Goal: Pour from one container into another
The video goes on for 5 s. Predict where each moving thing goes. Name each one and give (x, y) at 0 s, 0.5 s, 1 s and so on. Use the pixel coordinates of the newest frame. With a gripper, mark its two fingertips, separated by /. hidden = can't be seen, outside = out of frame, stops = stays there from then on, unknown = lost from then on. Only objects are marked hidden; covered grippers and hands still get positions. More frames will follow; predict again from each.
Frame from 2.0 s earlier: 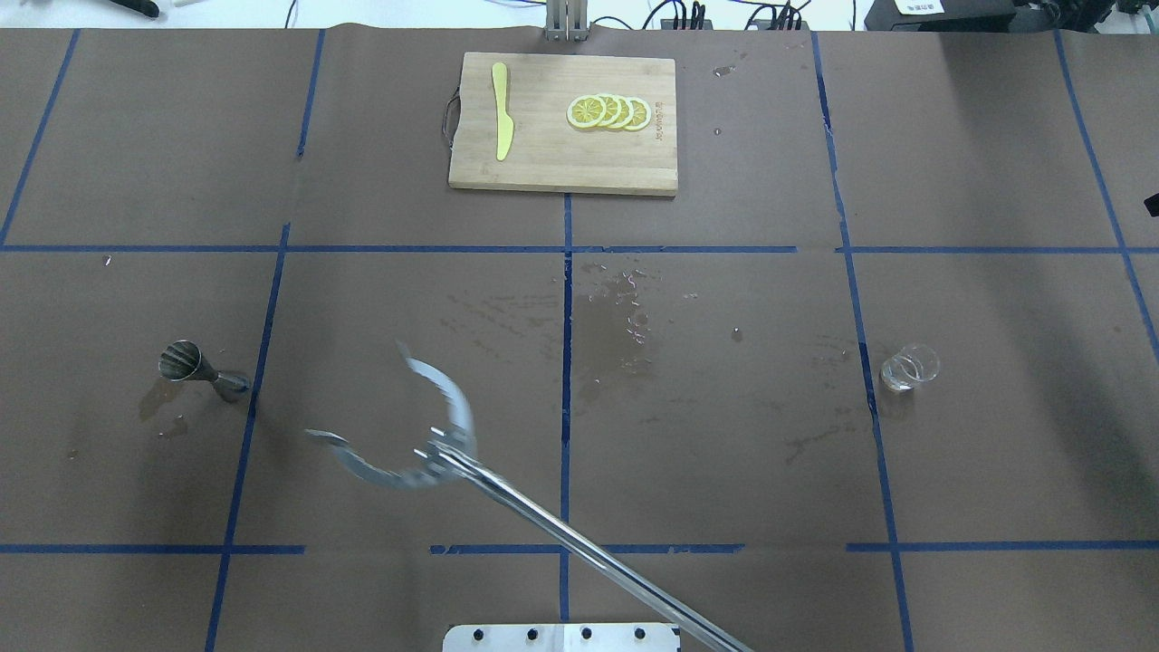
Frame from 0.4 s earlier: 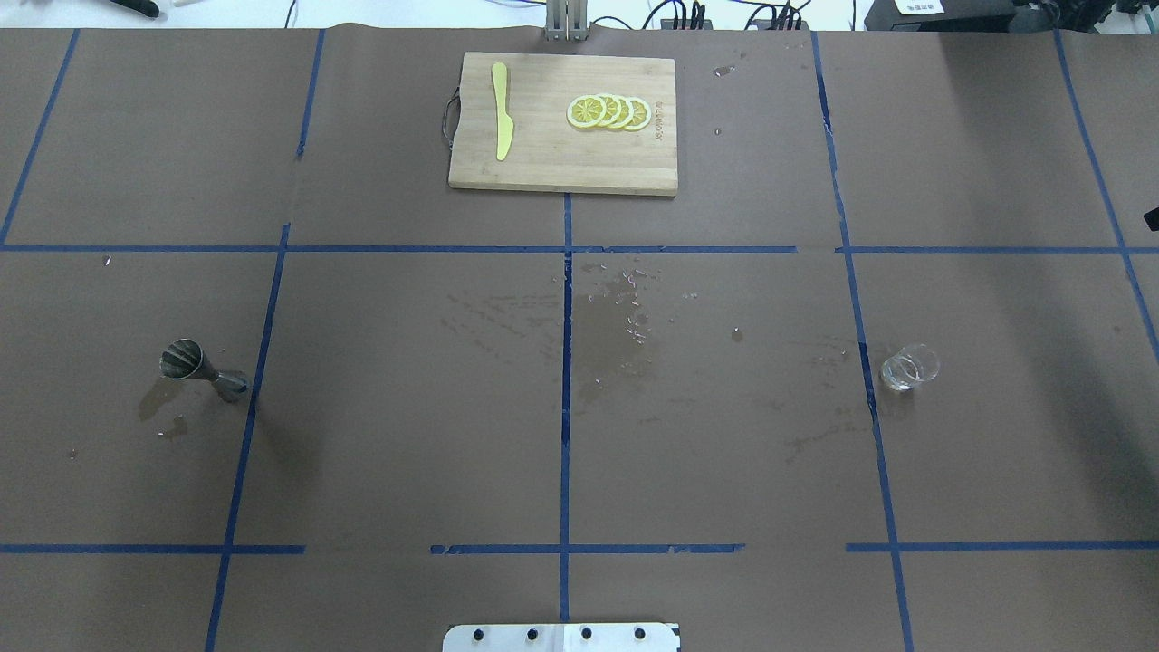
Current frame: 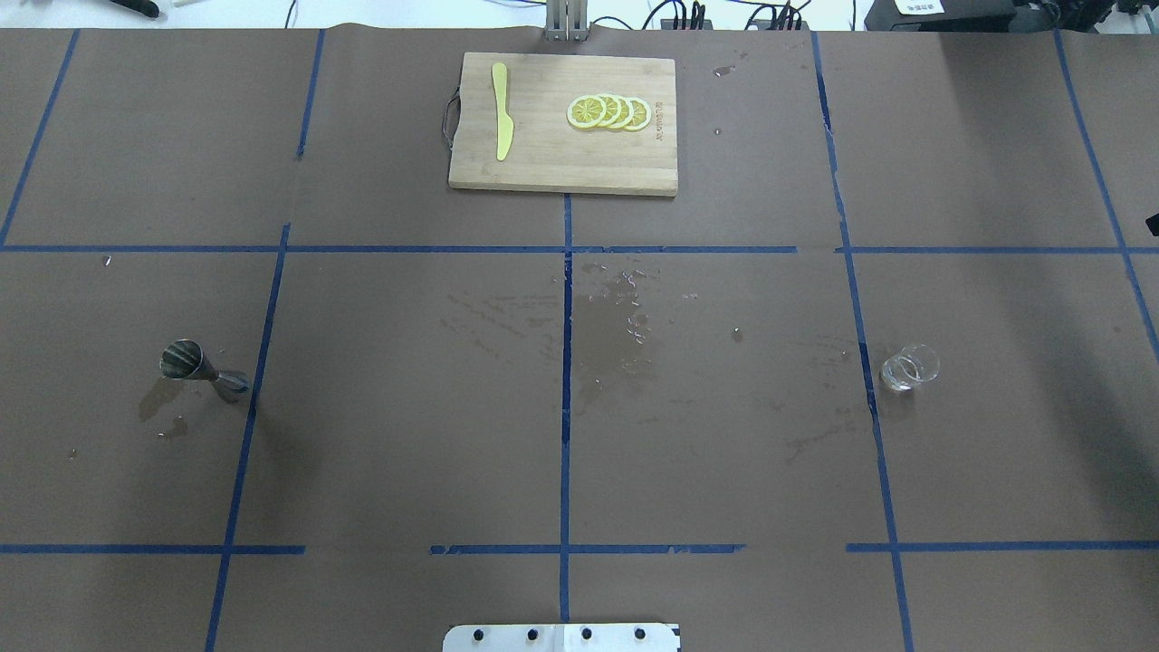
robot's left gripper: outside (50, 212)/(119, 224) (99, 280)/(171, 278) (125, 337)/(200, 333) (133, 358)/(209, 355) (148, 374)/(221, 369) (172, 371)/(236, 366) (162, 363)/(228, 359) (182, 362)/(237, 358) (198, 358)/(229, 357) (208, 350)/(224, 350)

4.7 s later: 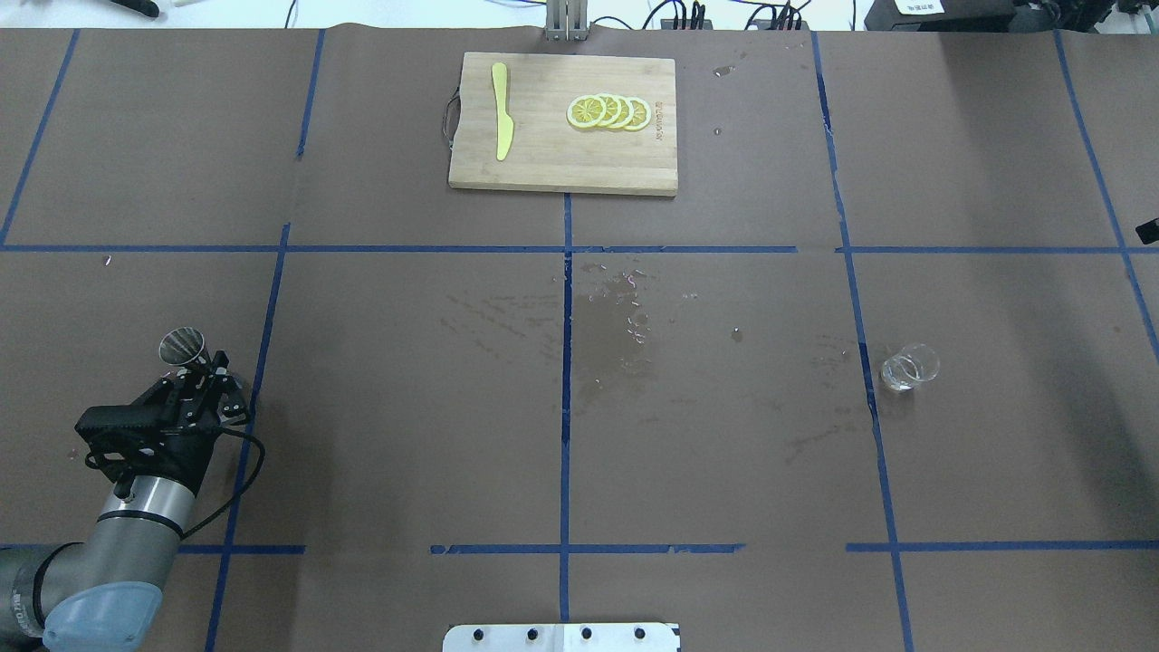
steel jigger: (203, 360) (206, 344) (210, 328) (216, 309) (224, 298) stops
robot's left gripper: (208, 354)/(224, 354) (210, 345)/(226, 346) (217, 336)/(233, 338) (221, 296)/(238, 298) (230, 289)/(247, 291) stops
robot's right gripper: (1140, 240)/outside (1116, 210)/outside (999, 227)/(1058, 206) (913, 289)/(974, 272) (892, 338)/(962, 327) (890, 384)/(959, 379) (897, 398)/(965, 393) (879, 402)/(946, 396) (880, 397)/(946, 392) (865, 371)/(930, 369) (865, 361)/(923, 359)

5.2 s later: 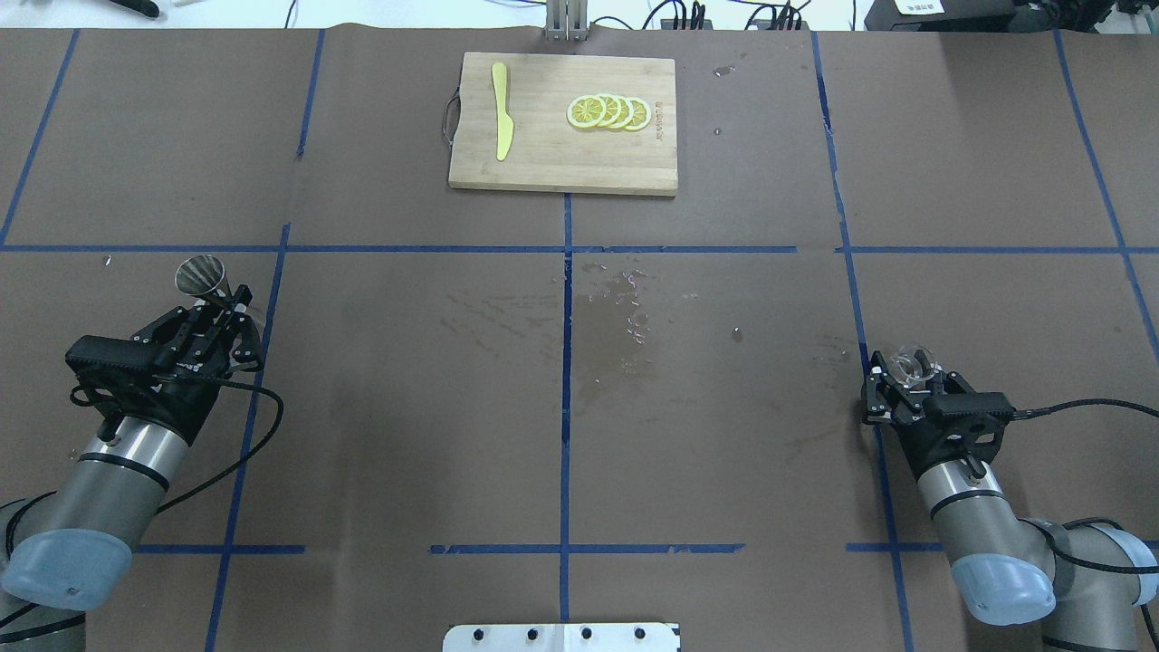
steel jigger: (223, 297) (241, 290) (336, 269) (439, 256) (498, 271) (552, 286) (568, 288) hidden hidden (569, 288) (569, 288)
small clear glass beaker: (907, 369) (895, 336) (835, 267) (742, 222) (696, 203) (653, 185) (636, 183) (626, 191) (620, 200) (614, 206) (613, 209)
robot's left gripper: (230, 286)/(247, 288) (238, 280)/(254, 282) (332, 257)/(349, 261) (440, 239)/(455, 245) (523, 248)/(538, 254) (550, 279)/(565, 286) (571, 282)/(586, 288) (578, 279)/(593, 286) stops
robot's right gripper: (870, 359)/(918, 357) (868, 328)/(905, 325) (812, 260)/(850, 251) (706, 221)/(746, 207) (645, 199)/(688, 182) (619, 191)/(661, 168) (613, 191)/(651, 163) (611, 209)/(645, 177) (617, 214)/(648, 181) stops

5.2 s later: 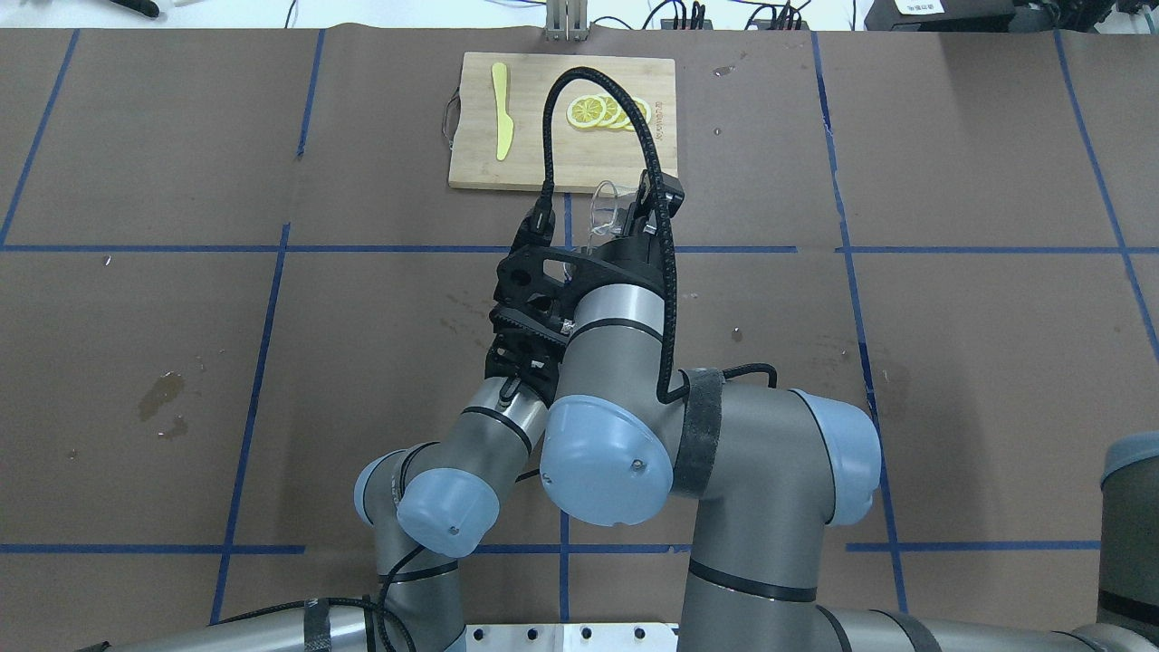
steel jigger: (569, 288) (569, 288) (569, 288) (569, 288) (569, 288) hidden (493, 262) (337, 281) (203, 298) (146, 315) (150, 336)
small clear glass beaker: (614, 210) (616, 212) (619, 214) (625, 212) (626, 199) (652, 187) hidden (839, 217) (898, 231) (909, 240) (908, 240)
robot's left gripper: (586, 279)/(601, 286) (586, 279)/(601, 286) (587, 279)/(602, 285) (587, 279)/(602, 285) (588, 278)/(603, 284) (581, 265)/(596, 271) (497, 255)/(513, 261) (345, 274)/(360, 280) (191, 282)/(206, 286) (163, 304)/(178, 306) (166, 330)/(180, 333)
robot's right gripper: (627, 217)/(647, 178) (628, 216)/(644, 176) (632, 215)/(643, 174) (637, 213)/(644, 171) (630, 202)/(646, 161) (643, 198)/(681, 169) (712, 206)/(759, 191) (810, 224)/(855, 216) (864, 242)/(904, 236) stops

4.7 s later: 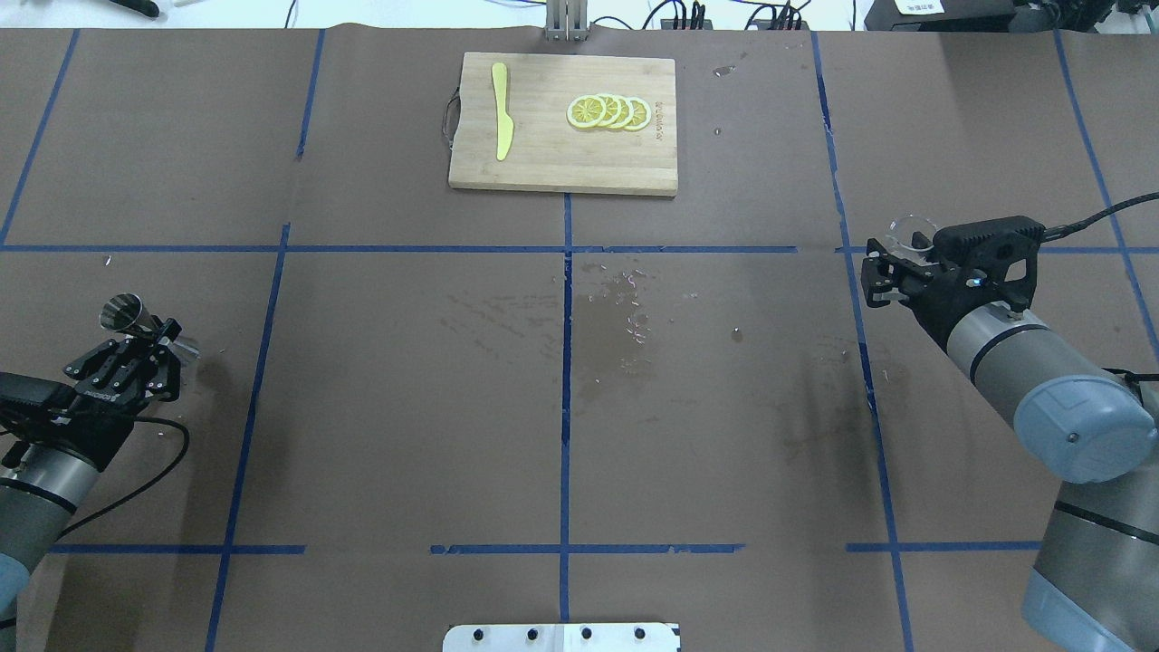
steel jigger: (148, 330) (152, 341) (155, 348) (157, 351) (158, 356) stops
small clear glass beaker: (909, 241) (908, 240) (906, 238) (905, 237) (904, 236) (901, 235) (900, 235) (901, 234) (940, 251) (983, 290) (960, 340)
robot's left gripper: (164, 319)/(178, 321) (168, 334)/(182, 336) (169, 336)/(183, 339) (172, 340)/(186, 343) (173, 343)/(187, 345) (167, 344)/(197, 350) (146, 362)/(206, 379) (88, 418)/(141, 447) outside/(13, 516) outside outside
robot's right gripper: (869, 247)/(909, 241) (866, 246)/(906, 240) (865, 245)/(905, 239) (864, 245)/(904, 239) (863, 244)/(903, 238) (860, 243)/(900, 237) (858, 243)/(898, 237) (858, 243)/(897, 237) (882, 249)/(922, 244) (949, 289)/(989, 286) (915, 335)/(953, 331)

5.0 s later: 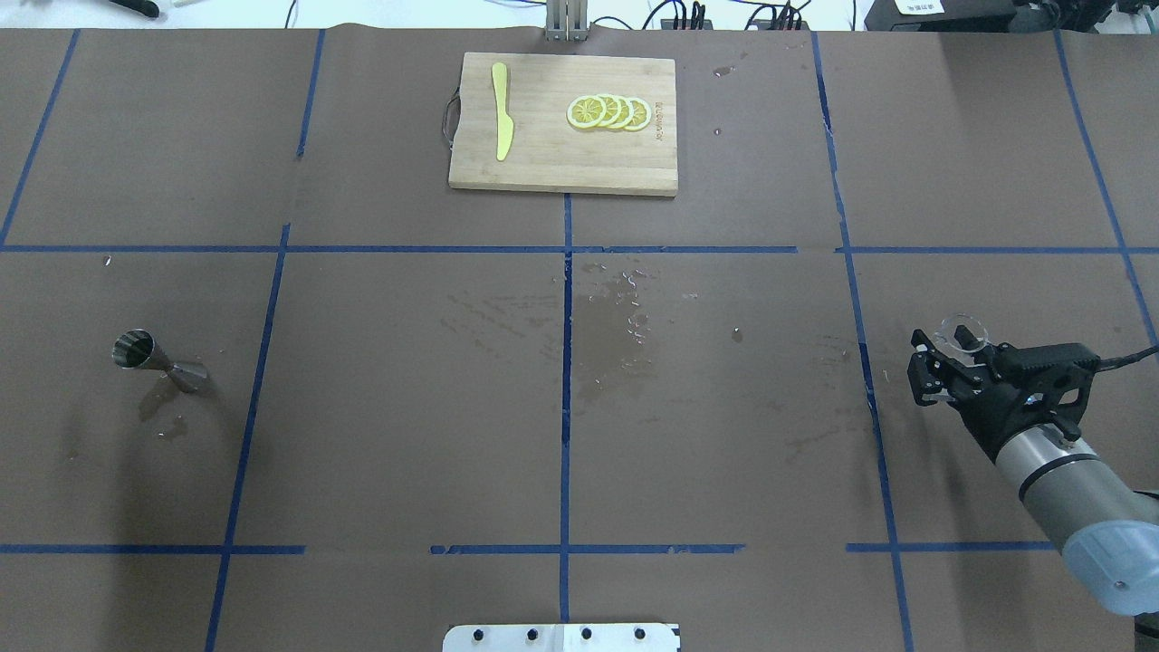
small clear glass beaker: (958, 342) (903, 358) (889, 362) stops
robot's right gripper: (913, 336)/(951, 332) (863, 351)/(909, 346) (856, 351)/(908, 345) (853, 350)/(921, 339) (916, 327)/(985, 312) (1083, 232)/(1156, 213) outside outside outside outside outside

